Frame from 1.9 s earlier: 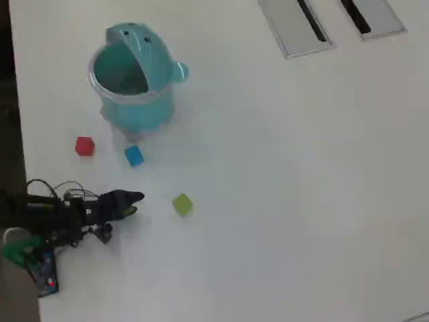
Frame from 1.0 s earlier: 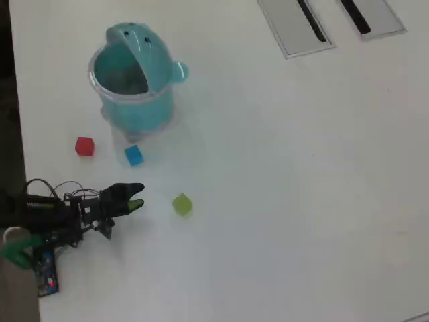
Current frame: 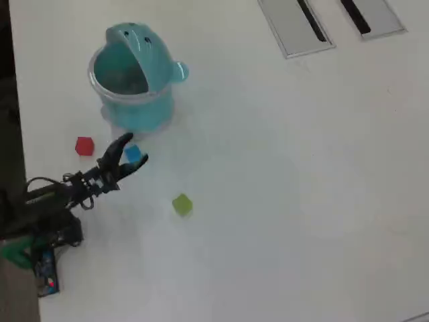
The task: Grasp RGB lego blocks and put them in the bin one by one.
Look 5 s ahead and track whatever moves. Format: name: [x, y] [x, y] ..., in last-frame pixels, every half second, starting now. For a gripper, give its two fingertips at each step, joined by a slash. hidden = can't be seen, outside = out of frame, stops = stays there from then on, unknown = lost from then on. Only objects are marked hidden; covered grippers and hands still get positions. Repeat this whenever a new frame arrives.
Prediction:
red block: [84, 146] hidden hidden [84, 146] [84, 146] [84, 146] [84, 146] [84, 144] [84, 142] [83, 133] [71, 91]
gripper: [137, 135]/[145, 147] [114, 122]/[125, 132] [73, 141]/[87, 142] [66, 138]/[80, 136] [69, 138]/[81, 137] [78, 149]/[90, 148] [81, 152]/[92, 150] [84, 146]/[93, 145] [85, 141]/[92, 141] [81, 133]/[89, 132] [71, 98]/[79, 100]

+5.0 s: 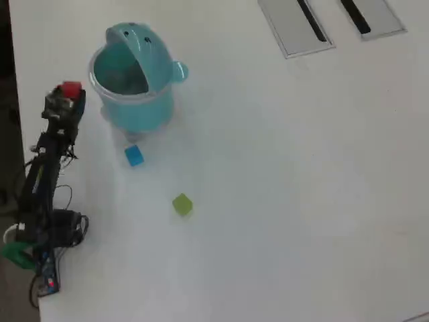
red block: [71, 91] [88, 60] [110, 62] hidden hidden hidden hidden hidden hidden hidden hidden
gripper: [71, 98]/[79, 100] [85, 53]/[93, 56] [106, 55]/[114, 59] [112, 59]/[123, 64] [107, 66]/[118, 70] [102, 80]/[113, 84] [115, 109]/[124, 114] [128, 130]/[138, 139] [150, 161]/[156, 174] [148, 170]/[153, 183] [161, 189]/[164, 202]

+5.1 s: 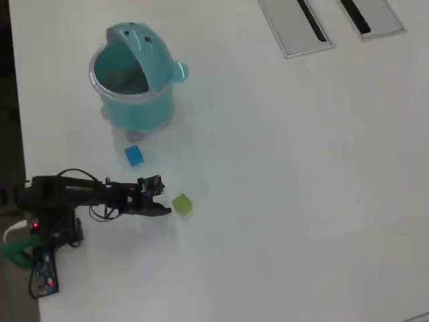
green block: [182, 205] [182, 205] [184, 205] [184, 170] [127, 104] [92, 83] hidden hidden hidden hidden hidden
gripper: [166, 191]/[169, 205] [181, 197]/[183, 210] [183, 199]/[184, 210] [186, 162]/[187, 170] [128, 98]/[135, 105] [89, 77]/[98, 80] [119, 67]/[127, 70] [114, 64]/[126, 67] [105, 90]/[117, 94] [99, 119]/[111, 123] [102, 141]/[113, 145]

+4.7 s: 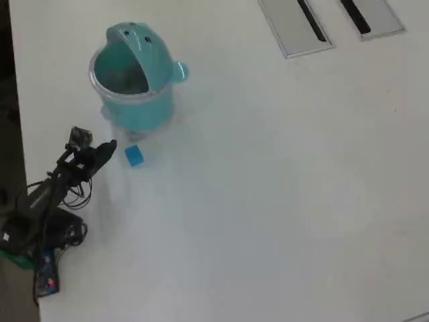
blue block: [134, 156] [134, 156] [134, 156] [134, 156] [134, 156] [132, 152] [128, 147] [122, 134] [109, 108] [91, 72] hidden
gripper: [98, 136]/[110, 139] [105, 144]/[116, 148] [113, 151]/[124, 155] [124, 150]/[134, 157] [127, 151]/[135, 159] [128, 149]/[135, 155] [126, 146]/[132, 150] [122, 134]/[128, 138] [101, 103]/[109, 108] [87, 66]/[96, 69] [108, 63]/[116, 67]

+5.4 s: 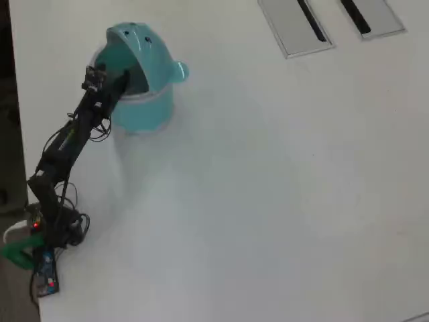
gripper: [111, 63]/[122, 67] [99, 65]/[112, 71] [104, 81]/[117, 89] [112, 95]/[124, 106] [129, 111]/[139, 122] [142, 138]/[151, 147] [143, 160]/[150, 169] [135, 173]/[142, 181] [132, 175]/[139, 183] [141, 183]/[144, 191] [145, 196]/[141, 204]

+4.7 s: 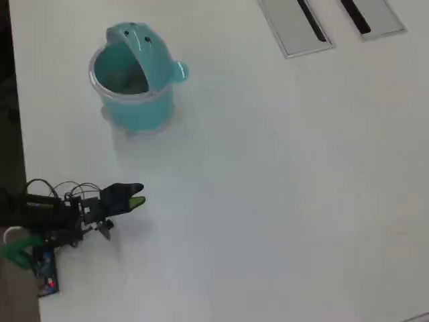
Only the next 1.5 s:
gripper: [145, 189]/[144, 197] [144, 199]/[139, 207] [143, 204]/[137, 211] [143, 204]/[137, 211]

